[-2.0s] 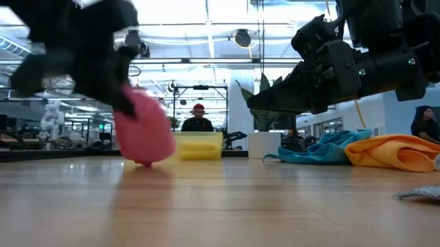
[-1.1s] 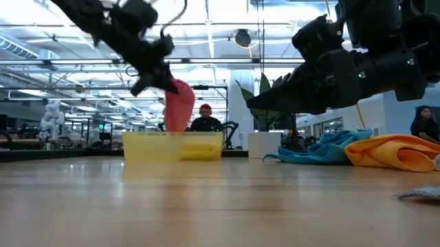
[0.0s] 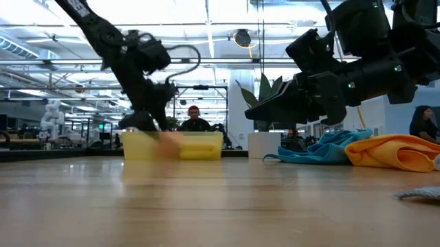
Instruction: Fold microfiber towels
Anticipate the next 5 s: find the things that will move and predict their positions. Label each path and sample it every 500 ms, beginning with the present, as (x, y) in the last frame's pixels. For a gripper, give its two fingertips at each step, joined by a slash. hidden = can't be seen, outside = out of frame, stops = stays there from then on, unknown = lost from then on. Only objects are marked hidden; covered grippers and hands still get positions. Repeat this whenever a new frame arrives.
folded pink towel: (170, 145) (166, 150) (167, 150) (169, 149) (169, 149) (168, 149) (160, 148) (156, 148) (167, 148) (170, 148) (171, 147)
robot's left gripper: (167, 131)/(159, 141) (168, 121)/(168, 123) (179, 150)/(179, 150) (184, 122)/(184, 122) (151, 143)/(151, 143) (163, 148)/(163, 149) (154, 137)/(154, 137) (142, 156)/(142, 156) (161, 143)/(161, 143) (152, 146)/(152, 146) (170, 139)/(170, 139)
robot's right gripper: (248, 116)/(247, 116) (248, 114)/(248, 113) (249, 114)/(248, 113) (251, 115)/(250, 115) (251, 110)/(251, 111) (243, 139)/(243, 139) (244, 140)/(244, 140) (244, 140)/(244, 140) (243, 141)/(243, 141) (235, 149)/(235, 149) (232, 147)/(232, 147)

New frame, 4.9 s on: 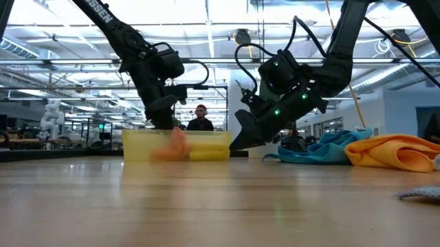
robot's left gripper: (173, 141)/(173, 141) (154, 136)/(154, 136) (163, 145)/(163, 146) (151, 148)/(151, 148) (171, 156)/(171, 156) (147, 150)/(147, 150) (174, 138)/(174, 138) (183, 153)/(183, 153) (186, 102)/(186, 102) (171, 112)/(171, 112) (162, 113)/(162, 114)
robot's right gripper: (232, 150)/(232, 150) (240, 131)/(240, 131) (236, 122)/(236, 122) (241, 134)/(241, 134) (232, 150)/(232, 150) (244, 140)/(244, 140) (254, 125)/(254, 125) (263, 121)/(263, 121) (265, 110)/(265, 110) (292, 101)/(292, 101) (286, 147)/(288, 143)

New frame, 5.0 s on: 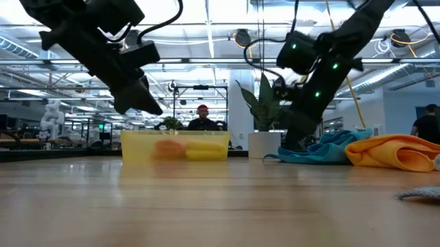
blue microfiber towel: (328, 150) (303, 143) (262, 141) (198, 147) (217, 153) (236, 160) (255, 165) (275, 163) (276, 163) (277, 165) (278, 167)
robot's left gripper: (162, 113)/(162, 114) (173, 110)/(173, 115) (170, 63)/(173, 71) (160, 26)/(160, 32) (164, 34)/(162, 38) (174, 106)/(168, 110) (159, 157)/(150, 161) (169, 122)/(158, 127) (192, 163)/(187, 170) (209, 75)/(209, 75) (174, 116)/(159, 111)
robot's right gripper: (286, 147)/(288, 143) (287, 149)/(287, 149) (250, 23)/(250, 23) (266, 30)/(266, 30) (302, 68)/(302, 66) (303, 78)/(297, 86) (337, 176)/(329, 175) (306, 114)/(301, 117) (312, 129)/(303, 132) (336, 74)/(320, 80) (344, 141)/(332, 142)

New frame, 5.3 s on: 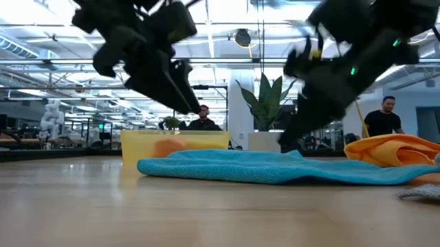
blue microfiber towel: (278, 168) (281, 170) (285, 168) (252, 158) (238, 155) (249, 159) (245, 156) (236, 144) (269, 151) (272, 155) (257, 156)
robot's left gripper: (198, 114)/(186, 114) (196, 122)/(194, 124) (236, 167)/(237, 169) (199, 105)/(200, 106) (170, 112)/(174, 117) (179, 134)/(176, 143) (197, 163)/(192, 171) (191, 103)/(190, 103) (180, 108)/(167, 108) (191, 89)/(174, 98) (196, 131)/(190, 149)
robot's right gripper: (281, 142)/(281, 142) (291, 126)/(287, 128) (300, 118)/(296, 120) (295, 100)/(293, 101) (285, 160)/(286, 160) (305, 137)/(305, 138) (307, 161)/(301, 158) (273, 144)/(272, 142) (306, 117)/(305, 117) (267, 123)/(267, 123) (275, 144)/(275, 144)

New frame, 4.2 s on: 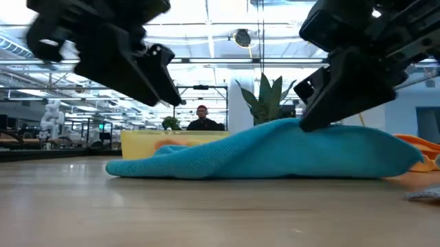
blue microfiber towel: (282, 154) (266, 155) (250, 157) (243, 158) (241, 159) (240, 160) (229, 156) (235, 134) (227, 136) (215, 151) (218, 151)
gray towel: (430, 192) (430, 192) (430, 192) (430, 192) (430, 192) (430, 192) (430, 192) (430, 192) (430, 193) (430, 194) (421, 187)
robot's left gripper: (177, 105)/(154, 105) (195, 110)/(184, 123) (193, 136)/(192, 151) (175, 158)/(175, 165) (175, 153)/(175, 154) (172, 153)/(173, 154) (168, 143)/(168, 143) (154, 80)/(154, 81) (109, 60)/(107, 60) (102, 78)/(101, 77) (142, 101)/(141, 101)
robot's right gripper: (302, 125)/(302, 125) (275, 143)/(275, 143) (276, 146)/(276, 146) (277, 147)/(277, 146) (281, 141)/(279, 139) (327, 129)/(318, 129) (335, 150)/(335, 155) (324, 110)/(324, 110) (388, 85)/(386, 86) outside/(400, 119) (418, 185)/(376, 181)

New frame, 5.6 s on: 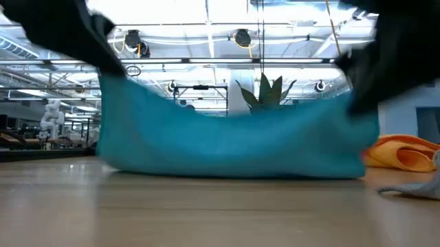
blue microfiber towel: (236, 136) (252, 81) (234, 131) (221, 131) (208, 120) (199, 137) (203, 144) (211, 147) (218, 150) (220, 151) (222, 151)
gray towel: (424, 185) (424, 185) hidden hidden (411, 167) stops
robot's left gripper: (125, 76)/(125, 76) outside outside (149, 36)/(149, 36) (143, 47)/(143, 47) (118, 93)/(118, 93) (138, 78)/(138, 78) (139, 79)/(139, 79) (174, 88)/(174, 88) (186, 118)/(182, 124) (187, 129)/(180, 140)
robot's right gripper: (353, 110)/(352, 110) outside outside (285, 66)/(285, 66) (288, 69)/(288, 69) (277, 104)/(277, 104) (272, 90)/(272, 90) (272, 97)/(272, 97) (274, 117)/(274, 117) (295, 138)/(295, 138) (274, 105)/(274, 105)

